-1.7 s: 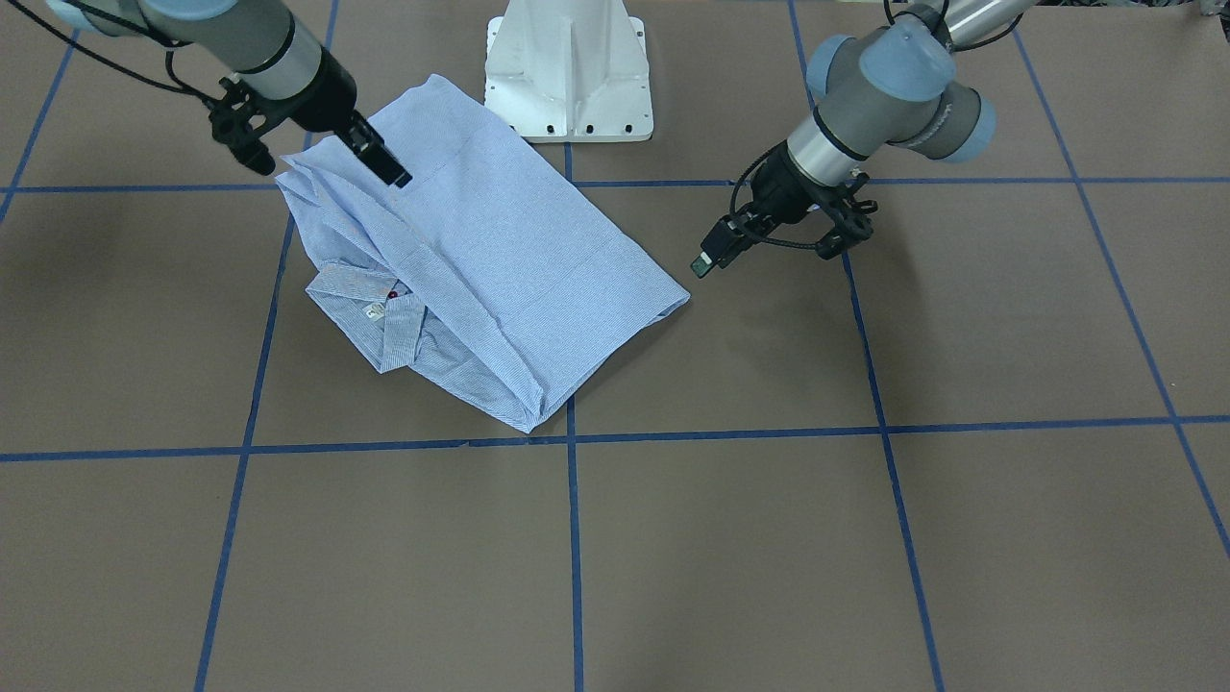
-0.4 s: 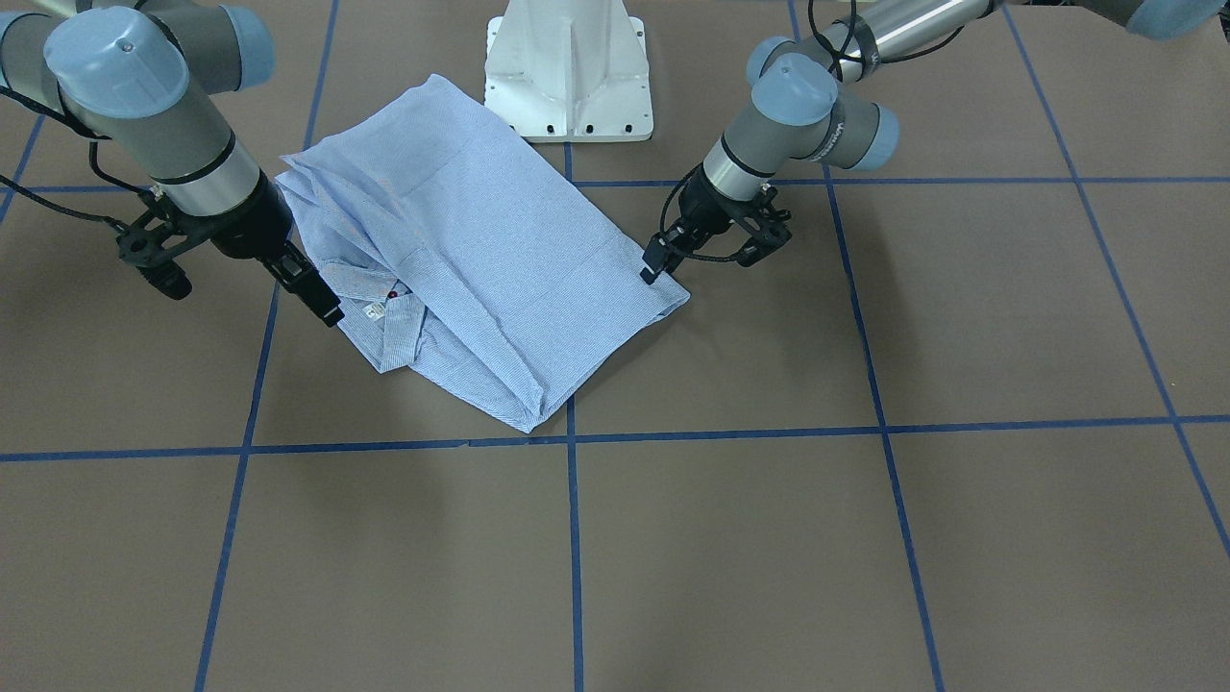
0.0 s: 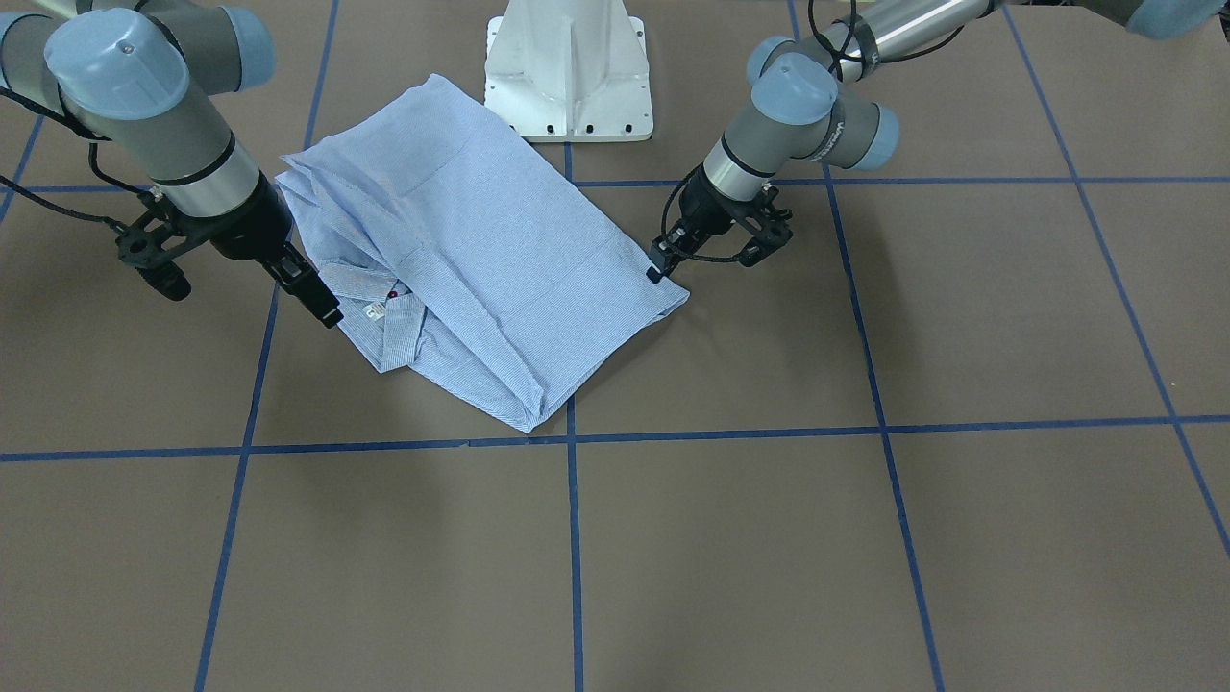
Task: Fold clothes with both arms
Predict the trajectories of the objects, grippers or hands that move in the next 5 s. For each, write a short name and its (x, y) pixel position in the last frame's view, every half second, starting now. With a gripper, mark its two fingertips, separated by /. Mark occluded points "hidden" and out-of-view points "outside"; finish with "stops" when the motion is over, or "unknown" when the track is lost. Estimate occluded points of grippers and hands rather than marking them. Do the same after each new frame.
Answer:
light blue striped shirt: (479, 252) (514, 294) (549, 337) (572, 368) (578, 379) stops
robot's left gripper: (659, 276)/(649, 281) (661, 286)/(661, 286) (707, 376)/(707, 376) (729, 506)/(728, 507) (753, 485)/(728, 494) (795, 423)/(772, 429) (811, 418)/(789, 423) (815, 417)/(793, 423) (814, 410)/(791, 415) (816, 406)/(793, 411) (829, 385)/(807, 389)
robot's right gripper: (336, 321)/(295, 281) (335, 322)/(295, 281) (334, 321)/(294, 281) (361, 323)/(318, 285) (443, 305)/(392, 278) (513, 278)/(453, 265) (522, 253)/(456, 250) (504, 253)/(440, 253) (420, 255)/(353, 255) (444, 271)/(375, 273) (483, 304)/(416, 305)

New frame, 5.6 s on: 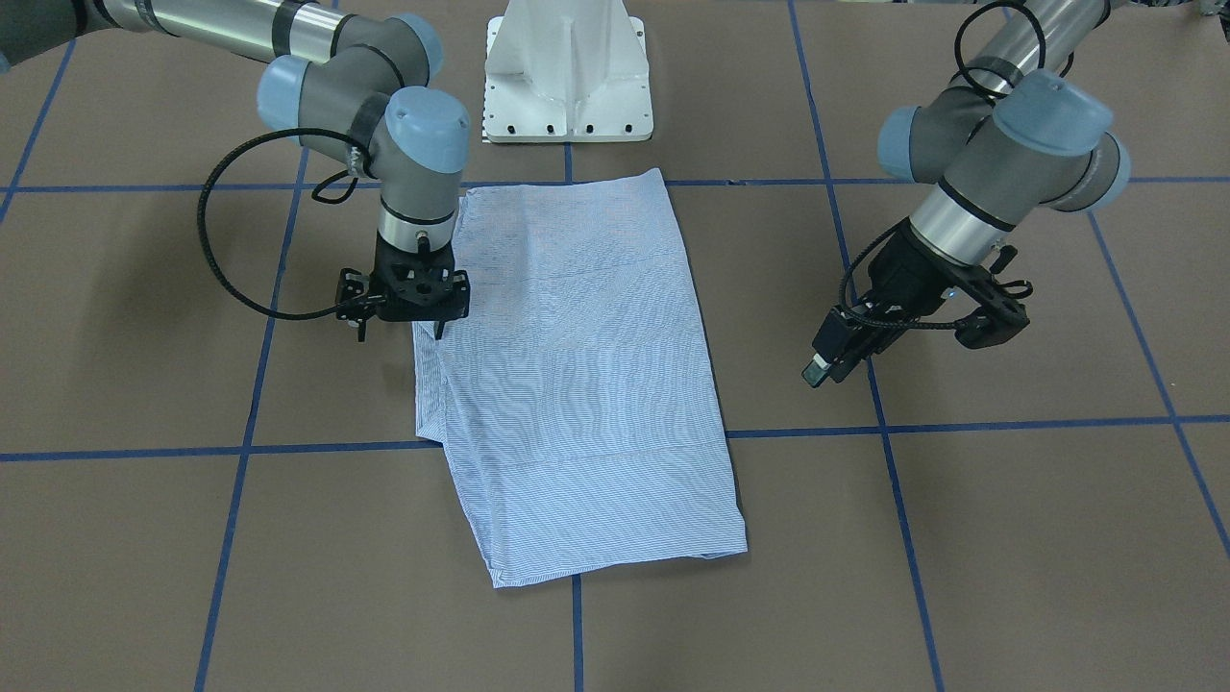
robot's left gripper: (831, 379)/(809, 384) (847, 381)/(826, 386) (849, 380)/(828, 385) (851, 380)/(830, 385) (852, 380)/(831, 385) (851, 379)/(830, 384) (851, 377)/(829, 383) (851, 377)/(830, 382) (790, 312)/(773, 318) (711, 220)/(697, 228) (690, 187)/(677, 198)
robot's right gripper: (434, 335)/(364, 337) (409, 325)/(336, 323) (477, 274)/(420, 251) (494, 237)/(454, 208) (485, 220)/(456, 193) (483, 221)/(455, 194) (472, 216)/(462, 207) (470, 207)/(469, 206) (465, 198)/(464, 197) stops

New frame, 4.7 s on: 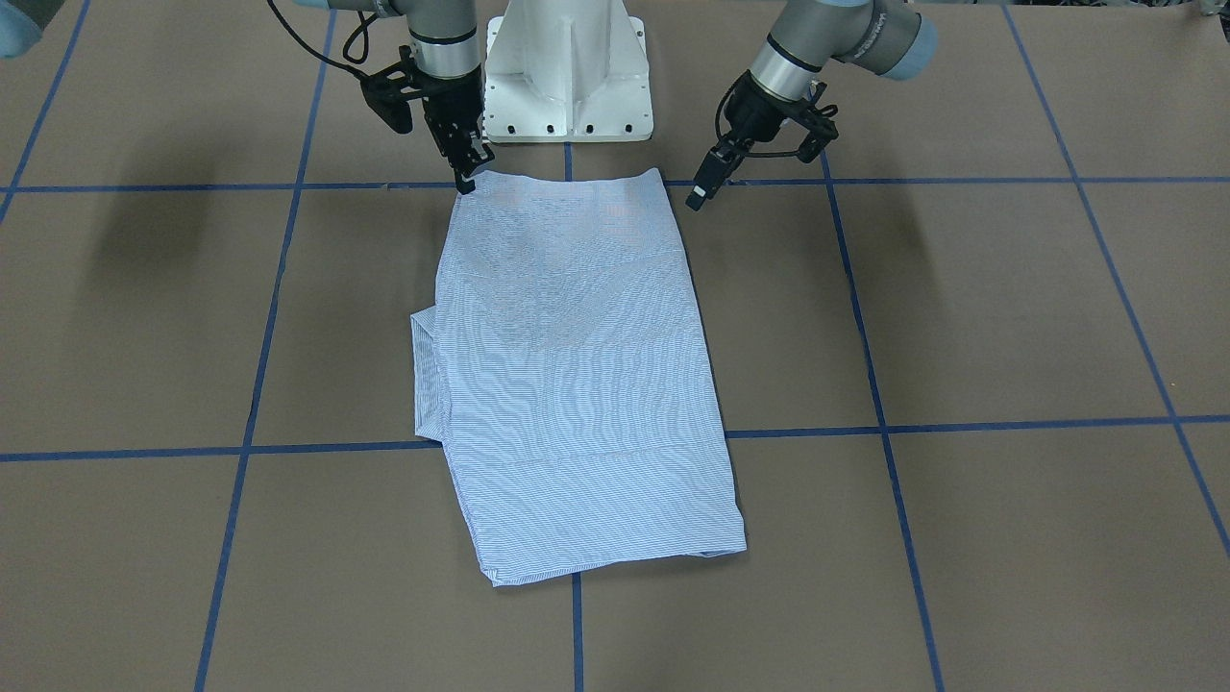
light blue striped shirt: (578, 375) (578, 375) (578, 375) (578, 375) (573, 358) (563, 329) (554, 300) (552, 336) (554, 366) (560, 386) (560, 396)
robot's left gripper: (702, 200)/(690, 210) (681, 183)/(669, 194) (667, 182)/(654, 192) (660, 186)/(651, 194) (654, 187)/(654, 187) (641, 140)/(640, 141) (647, 112)/(647, 112) (684, 199)/(684, 199) (686, 281)/(686, 281) (696, 359)/(696, 360) (697, 424)/(696, 424)
robot's right gripper: (467, 192)/(466, 191) (467, 191)/(466, 190) (467, 190)/(467, 190) (468, 189)/(467, 188) (466, 189)/(466, 188) (460, 146)/(459, 145) (441, 119)/(440, 119) (419, 189)/(418, 188) (426, 291)/(426, 289) (434, 381)/(433, 380) (445, 446)/(445, 445)

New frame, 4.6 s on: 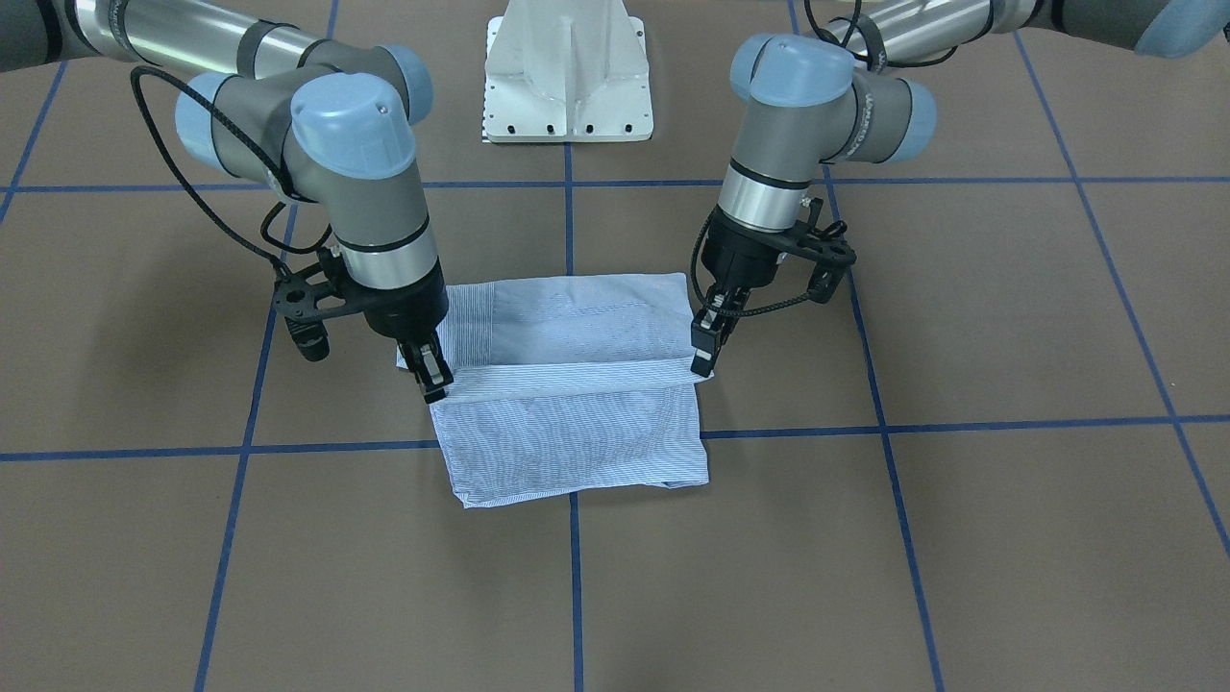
robot's left gripper: (699, 372)/(699, 372) (696, 430)/(696, 431) (712, 465)/(709, 468) (774, 487)/(751, 504) (876, 446)/(844, 449) (1070, 385)/(1032, 374) outside/(1222, 329) outside outside outside outside
robot's right gripper: (435, 395)/(434, 394) (447, 455)/(446, 453) (444, 498)/(435, 485) (401, 552)/(360, 499) (245, 539)/(181, 502) outside outside outside outside outside outside

